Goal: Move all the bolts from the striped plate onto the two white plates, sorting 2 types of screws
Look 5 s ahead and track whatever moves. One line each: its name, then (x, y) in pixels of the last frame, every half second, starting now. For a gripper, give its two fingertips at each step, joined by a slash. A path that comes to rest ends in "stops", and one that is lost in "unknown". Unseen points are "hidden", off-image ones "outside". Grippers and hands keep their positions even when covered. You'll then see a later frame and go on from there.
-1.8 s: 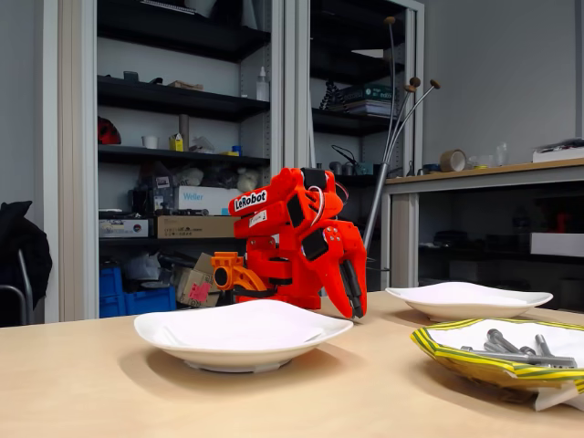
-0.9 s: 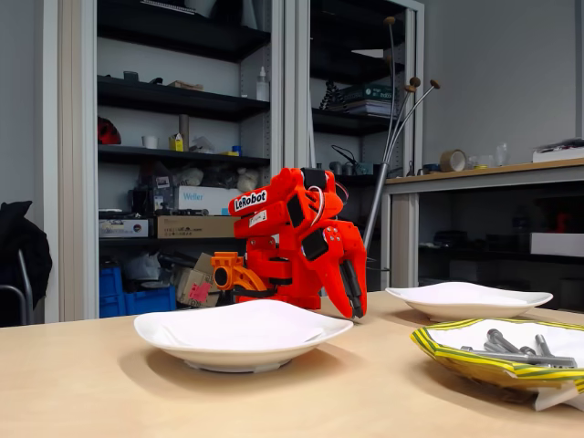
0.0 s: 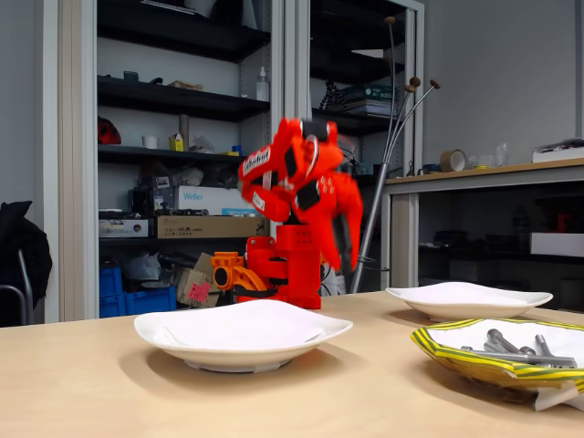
long steel bolt: (510, 348) (510, 348) (510, 348) (510, 348) (512, 348) (516, 348) (516, 339) (499, 292) (483, 245) (303, 280) (261, 317)
short steel bolt: (544, 349) (544, 349) (544, 349) (543, 348) (544, 348) (548, 350) (549, 351) (536, 352) (524, 352) stops
gripper: (350, 281)/(347, 281) (446, 252)/(446, 252) (523, 290)/(512, 292) (533, 322)/(521, 326) (524, 342)/(512, 346) (516, 345)/(505, 348) (527, 360)/(521, 362) (529, 345)/(528, 345) (467, 249)/(466, 249) (311, 270)/(310, 270) (254, 305)/(246, 305)

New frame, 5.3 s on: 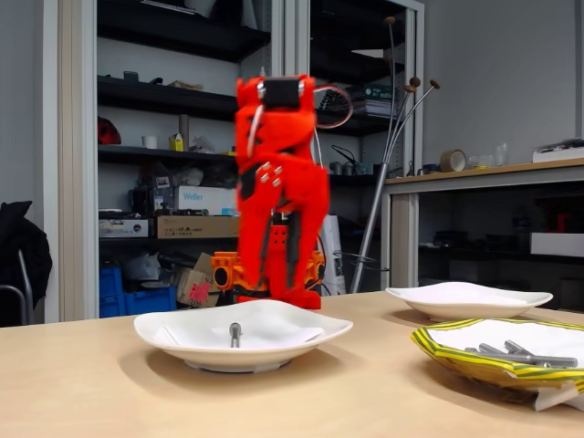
long steel bolt: (235, 339) (235, 339) (235, 339) (235, 339) (235, 339) (235, 339) (235, 339) (240, 338) (258, 338) (252, 339) (252, 339)
long steel bolt: (521, 359) (521, 359) (521, 359) (521, 359) (527, 357) (500, 346) (394, 297) (270, 304) (220, 339) (229, 339) (229, 339)
short steel bolt: (524, 352) (524, 352) (524, 352) (531, 358) (534, 361) (517, 354) stops
long steel bolt: (522, 358) (522, 358) (522, 358) hidden hidden (509, 358) stops
gripper: (291, 296)/(269, 295) (491, 304)/(474, 305) (525, 342)/(510, 345) (513, 366)/(505, 367) (512, 369)/(512, 369) (489, 346)/(489, 346) (400, 285)/(400, 285) (268, 295)/(268, 295) (335, 299)/(323, 298) (486, 323)/(475, 323) (521, 352)/(511, 353)

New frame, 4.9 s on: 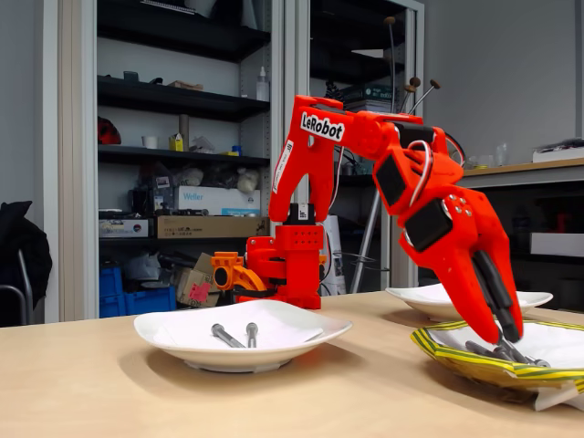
short steel bolt: (516, 353) hidden hidden hidden (507, 354) (504, 354) (521, 355) (515, 354) (508, 354) (502, 353) (517, 334)
long steel bolt: (491, 355) (491, 355) (493, 351) (495, 348) (496, 344) (496, 344) (514, 348) (512, 349) (511, 350) (509, 351) (515, 355)
long steel bolt: (508, 357) hidden hidden hidden (463, 350) (463, 350) (493, 345) (489, 347) (484, 349) (480, 351) (487, 352)
short steel bolt: (529, 363) hidden hidden hidden hidden hidden (480, 347) (474, 348) (468, 349) (463, 349) (472, 350)
gripper: (517, 342)/(507, 343) (545, 375)/(537, 376) (547, 383)/(539, 384) (519, 387)/(511, 389) (493, 370)/(487, 371) (490, 370)/(486, 371) (555, 331)/(551, 331) (525, 352)/(506, 356) (510, 365)/(490, 369) (518, 372)/(509, 374) (533, 342)/(533, 342)

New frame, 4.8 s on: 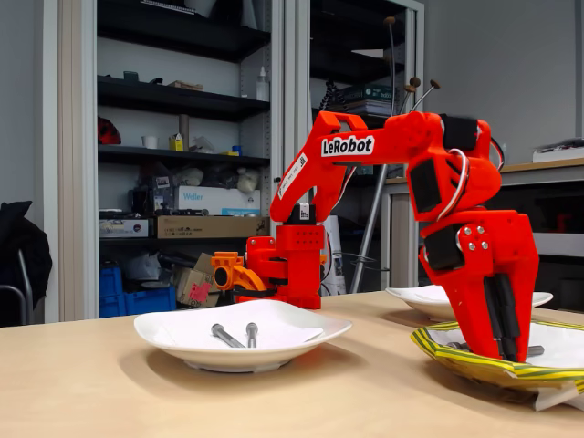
short steel bolt: (506, 356) (535, 300) (527, 267) (508, 280) (489, 293) (478, 301) stops
long steel bolt: (509, 354) (524, 357) (524, 357) (524, 357) (524, 357) (528, 358) (540, 359) (551, 361) (558, 362) (556, 363) (550, 363)
long steel bolt: (480, 352) (498, 352) (498, 352) (498, 352) (498, 352) (500, 353) (505, 354) (510, 354) (513, 355) (516, 355) (510, 354)
short steel bolt: (464, 349) (484, 350) (484, 350) (484, 350) (484, 350) (485, 351) (488, 352) (491, 353) (494, 353) (494, 353) (487, 352)
gripper: (523, 370)/(522, 370) (534, 305)/(534, 305) (526, 269)/(526, 269) (479, 273)/(470, 276) (549, 267)/(540, 270) (554, 312)/(561, 308) (517, 353)/(526, 353) (537, 366)/(544, 367) (548, 363)/(549, 364) (555, 366)/(558, 367) (559, 370)/(560, 370)

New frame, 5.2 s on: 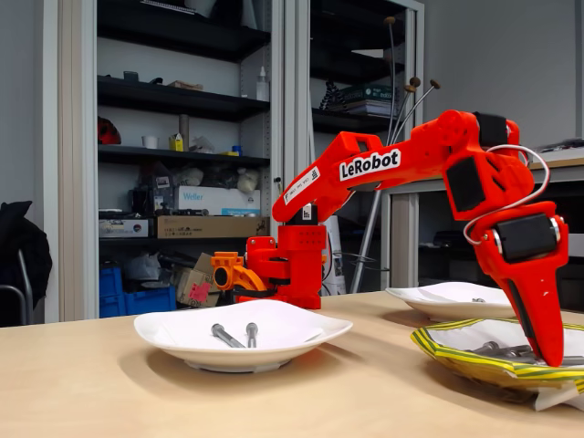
long steel bolt: (547, 362) (520, 330) (526, 319) (558, 360) (557, 361) (555, 362) (553, 363) (477, 333) (401, 302) (325, 272) (277, 303)
long steel bolt: (504, 353) (517, 356) stops
short steel bolt: (483, 351) (491, 353) (495, 354) stops
gripper: (552, 365)/(552, 365) (533, 319)/(533, 319) (519, 283)/(519, 283) (525, 289)/(527, 288) (553, 360)/(559, 360) (559, 371)/(564, 371) (551, 370)/(555, 371) (547, 370)/(547, 370) (486, 292)/(486, 292) (336, 278)/(336, 278) (280, 309)/(268, 311)

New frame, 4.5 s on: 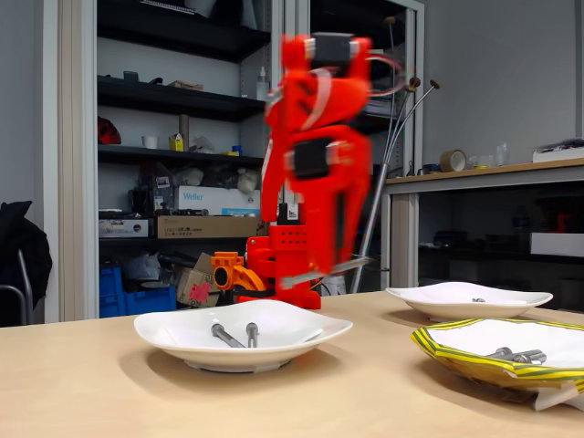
long steel bolt: (325, 272) (277, 303) (229, 333) (220, 339) stops
long steel bolt: (520, 357) (520, 357) (520, 357) (521, 357) (530, 360) (526, 357) (514, 351) (508, 337) (508, 306) (511, 334) (522, 349)
short steel bolt: (497, 355) (497, 355) (497, 355) (497, 355) (497, 355) (500, 355) (506, 355) (510, 345) (512, 315) (514, 344) (523, 355)
gripper: (336, 278)/(336, 278) (280, 309)/(268, 311) (439, 301)/(435, 301) (502, 350)/(506, 352) (515, 366)/(521, 368) (528, 366)/(529, 366) (520, 357)/(520, 357) (509, 354)/(509, 354) (507, 312)/(507, 312) (517, 346)/(517, 346) (525, 367)/(525, 367)

